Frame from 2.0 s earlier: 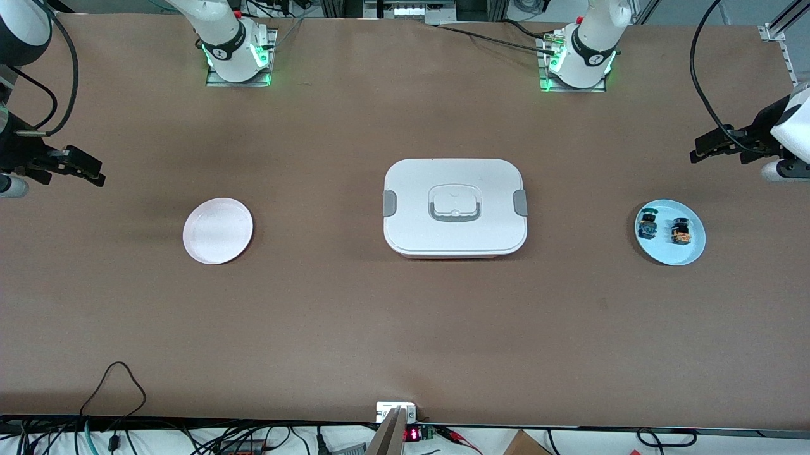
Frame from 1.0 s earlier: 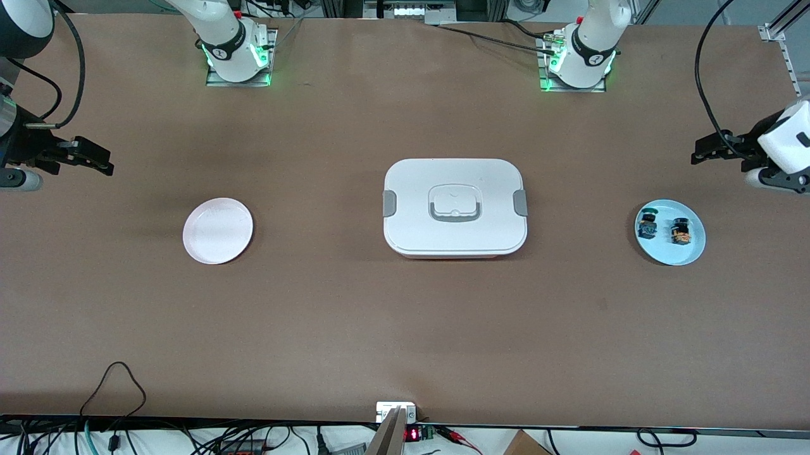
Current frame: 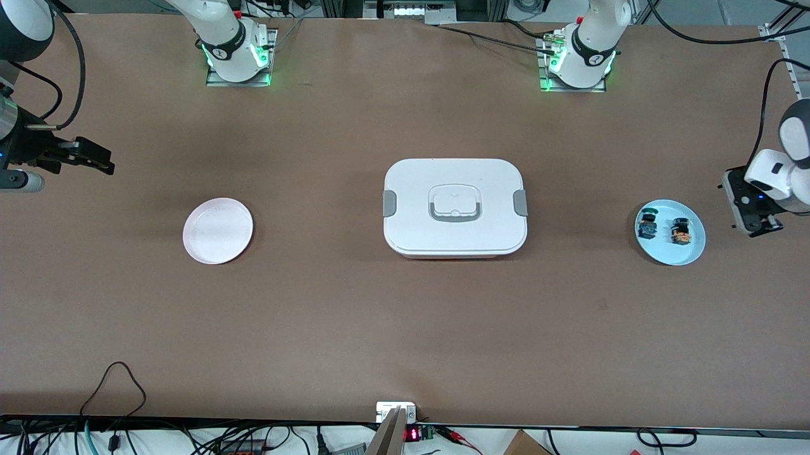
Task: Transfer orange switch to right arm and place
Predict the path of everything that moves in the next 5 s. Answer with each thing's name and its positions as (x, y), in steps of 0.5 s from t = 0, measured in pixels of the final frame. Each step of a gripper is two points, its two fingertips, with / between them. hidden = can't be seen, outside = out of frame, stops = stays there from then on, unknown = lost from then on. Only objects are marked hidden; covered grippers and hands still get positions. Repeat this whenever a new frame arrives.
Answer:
orange and black switch: (681, 231) (681, 231) (681, 231) (681, 231) (681, 231) (680, 231) (668, 227) (622, 203) (566, 177) (495, 151) (435, 129)
robot's left gripper: (723, 188)/(737, 224) (698, 201)/(699, 234) (691, 209)/(692, 241) (685, 213)/(686, 244) (684, 214)/(685, 245) (683, 219)/(684, 244) (673, 221)/(672, 245) (631, 189)/(626, 216) (573, 165)/(564, 194) (502, 139)/(492, 170) (438, 117)/(431, 150)

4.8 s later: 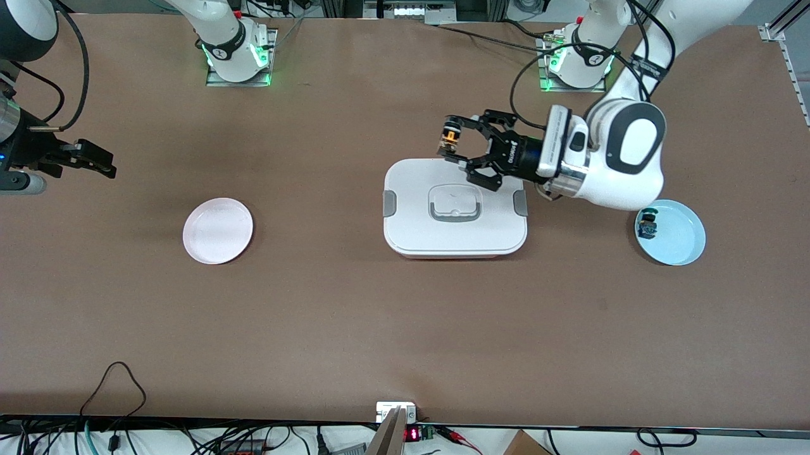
orange and black switch: (451, 135) (417, 121) (420, 123) stops
robot's left gripper: (455, 122)/(446, 154) (419, 108)/(414, 141) (422, 111)/(418, 144) stops
robot's right gripper: (63, 173)/(112, 174) (71, 169)/(119, 169) (164, 181)/(200, 174) (273, 173)/(300, 157) (344, 156)/(357, 143) (397, 154)/(405, 145) (410, 146)/(420, 133) (414, 142)/(425, 128) (417, 140)/(428, 126) (424, 135)/(430, 128) (425, 135)/(430, 128)

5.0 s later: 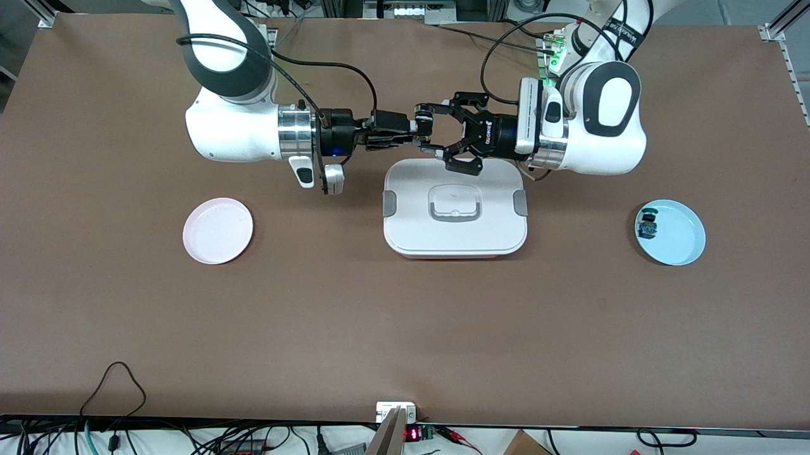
orange and black switch: (423, 124) (402, 134) (380, 145) (359, 155) (310, 167) (260, 180) (231, 191) (223, 201) (215, 212) (216, 218) (218, 223)
robot's left gripper: (425, 110)/(420, 146) (494, 117)/(486, 162) (587, 105)/(568, 146) (655, 108)/(636, 151) (707, 150)/(709, 196) (735, 166)/(774, 211) (718, 109)/(774, 134) (709, 122)/(762, 133) (680, 165)/(727, 166) (683, 153)/(732, 153) (690, 152)/(739, 152)
robot's right gripper: (425, 135)/(430, 128) (425, 132)/(430, 124) (410, 141)/(415, 133) (362, 166)/(364, 160) (296, 184)/(302, 178) (248, 190)/(259, 181) (212, 195)/(224, 183) (200, 212)/(209, 198) (206, 220)/(213, 206) (208, 225)/(214, 211) (215, 230)/(221, 217)

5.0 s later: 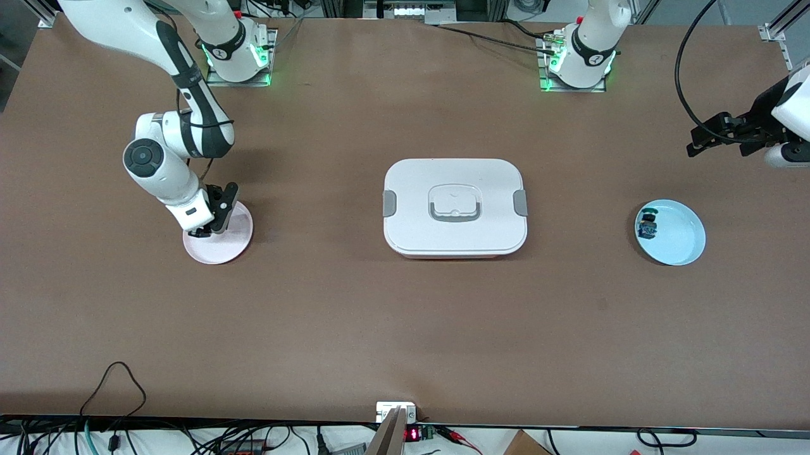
robot's left gripper: (690, 152)/(739, 152) (709, 156)/(757, 155) (701, 159)/(750, 158) stops
robot's right gripper: (215, 231)/(221, 218) (218, 234)/(224, 221) (212, 239)/(224, 212) (188, 244)/(204, 211) (157, 239)/(184, 205) (149, 200)/(188, 183) (120, 183)/(165, 173) (68, 179)/(119, 174) (57, 174)/(107, 177) (62, 178)/(113, 180) (67, 167)/(116, 169)

